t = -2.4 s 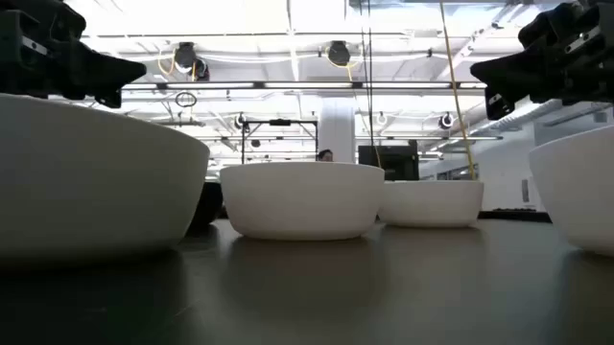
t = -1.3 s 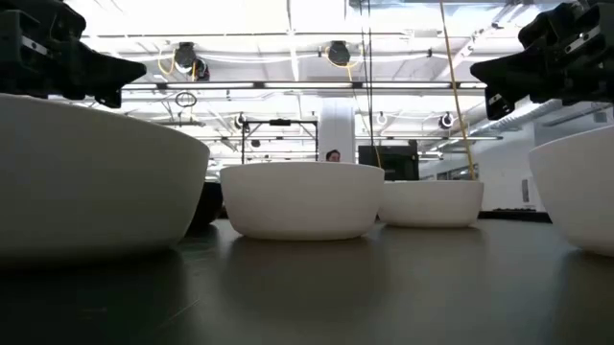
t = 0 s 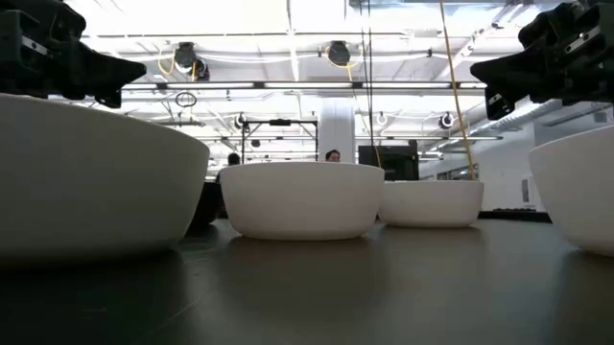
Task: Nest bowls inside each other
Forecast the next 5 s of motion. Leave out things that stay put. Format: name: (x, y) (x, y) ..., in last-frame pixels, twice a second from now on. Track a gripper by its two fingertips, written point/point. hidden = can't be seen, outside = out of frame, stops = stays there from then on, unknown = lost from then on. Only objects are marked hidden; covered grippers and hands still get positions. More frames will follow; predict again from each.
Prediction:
left gripper: (146, 67)/(146, 72) (145, 58)/(145, 63) (145, 49)/(145, 54) (145, 40)/(145, 45) (143, 29)/(143, 34) (141, 18)/(141, 22) (143, 38)/(143, 43) (147, 65)/(147, 70) (152, 86)/(152, 91) stops
right gripper: (471, 67)/(471, 72) (471, 67)/(471, 72) (471, 67)/(471, 72) (471, 67)/(471, 72) (472, 54)/(472, 58) (473, 40)/(473, 45) (461, 64)/(461, 69) (451, 88)/(451, 92) (441, 115)/(443, 121) (428, 129)/(434, 139) (430, 149)/(439, 159)

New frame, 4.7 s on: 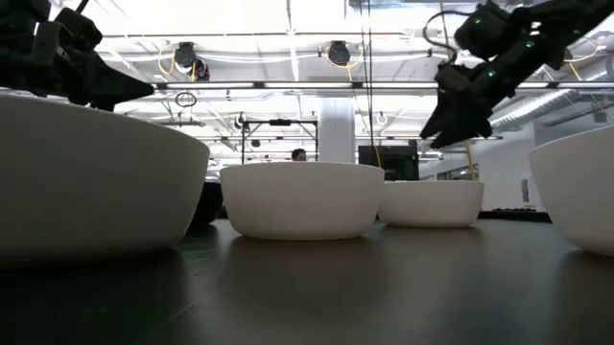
white bowl: (430, 204) (430, 204) (430, 204) (428, 202) (421, 190) (414, 177) (424, 134) (446, 69) (471, 53) (472, 45) (423, 23)
right gripper: (422, 134)/(431, 147) (435, 158)/(445, 167) (449, 182)/(460, 188) (457, 199)/(468, 202) (447, 186)/(456, 189) (437, 173)/(443, 176) (442, 133)/(446, 137) (459, 76)/(461, 80) (482, 59)/(484, 65) (484, 49)/(486, 55) (440, 27)/(442, 33)

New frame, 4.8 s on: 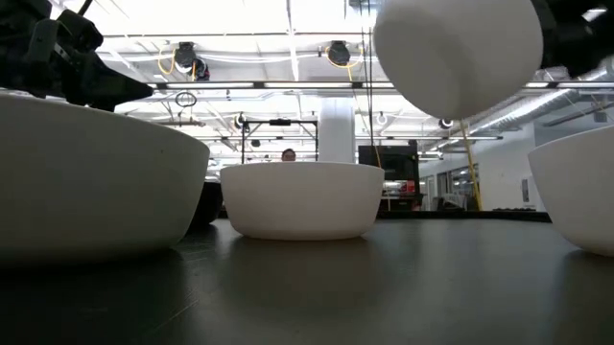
white bowl: (459, 36) (368, 3) (314, 57) (319, 106) (326, 144) (330, 163) (340, 162) (350, 147) (354, 146) (352, 161) (353, 175)
white bowl: (302, 200) (302, 200) (302, 200) (311, 200) (319, 200) (327, 192) (338, 192) (350, 198) (354, 198) (353, 192) (353, 189)
right gripper: (474, 40)/(476, 46) (390, 8)/(392, 13) (336, 60)/(341, 65) (336, 111)/(341, 115) (338, 150)/(343, 153) (346, 167)/(351, 169) (354, 166)/(359, 168) (360, 154)/(366, 155) (362, 152)/(368, 154) (362, 165)/(368, 167) (356, 170)/(365, 172)

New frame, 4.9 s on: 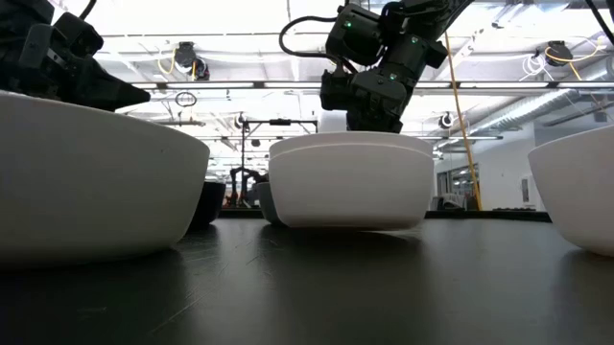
white bowl: (351, 172) (359, 183) (363, 187) stops
white bowl: (351, 187) (360, 196) (364, 199) stops
left gripper: (151, 94)/(151, 99) (151, 94)/(151, 99) (151, 94)/(151, 99) (151, 94)/(151, 99) (151, 93)/(151, 98) (152, 87)/(152, 92) (156, 80)/(156, 85) (159, 69)/(157, 82) (163, 101)/(153, 112) (167, 133)/(150, 141) (171, 165)/(146, 171)
right gripper: (362, 174)/(368, 176) (336, 151)/(349, 155) (319, 76)/(318, 91) (390, 60)/(392, 65) (442, 69)/(444, 74) (453, 78)/(453, 82) (454, 80)/(454, 85) (455, 86)/(455, 91) (457, 87)/(457, 91) stops

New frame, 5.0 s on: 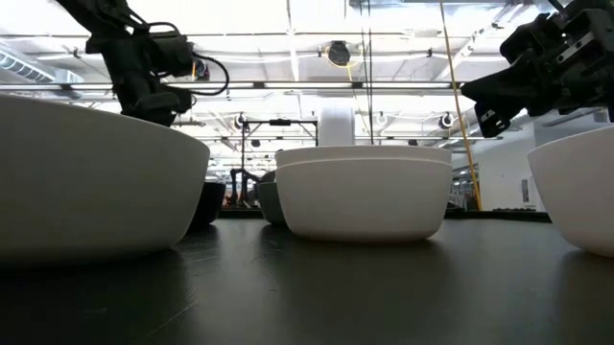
black bowl: (177, 205) (177, 205) (177, 205) (178, 205) (179, 205) (181, 188) (185, 150) (189, 113) (178, 62) (165, 53) (161, 51)
left gripper: (171, 165)/(146, 171) (167, 186)/(140, 191) (163, 193)/(135, 196) (156, 195)/(137, 198) (149, 202)/(139, 203) (150, 192)/(144, 193) (155, 159)/(150, 161) (161, 126)/(156, 129) (157, 81)/(153, 85) (154, 71)/(152, 76) (166, 76)/(164, 81)

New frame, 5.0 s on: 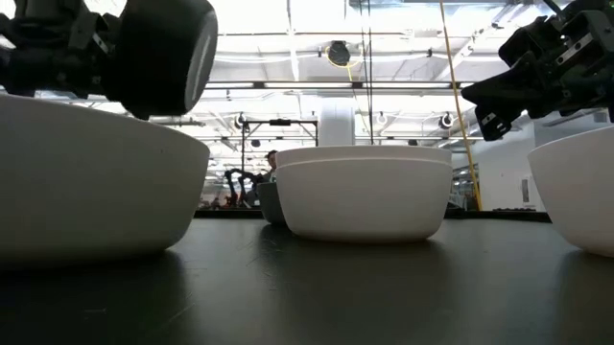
white bowl: (363, 187) (363, 187) (363, 187) (363, 187) (363, 187) (319, 171) (317, 165) (314, 159) stops
white bowl: (364, 199) (364, 199) (364, 199) (364, 199) (364, 199) (319, 198) (317, 198) stops
black bowl: (161, 51) (185, 13) (259, 20) (344, 38) (355, 95) (316, 143) (314, 146) (312, 149) stops
left gripper: (166, 76)/(164, 81) (197, 51)/(195, 58) (258, 55)/(255, 61) (325, 66)/(321, 71) (308, 117)/(302, 120) (294, 151)/(287, 153) (313, 138)/(299, 142) (332, 125)/(311, 130) (387, 66)/(378, 86) (413, 36)/(414, 64) (401, 53)/(403, 79)
right gripper: (460, 89)/(461, 94) (460, 88)/(461, 92) (460, 84)/(461, 89) (460, 80)/(461, 84) (460, 78)/(460, 82) (460, 78)/(460, 82) (460, 77)/(460, 82) (460, 77)/(460, 82) (460, 77)/(461, 82) (462, 74)/(463, 79) (462, 71)/(463, 76)

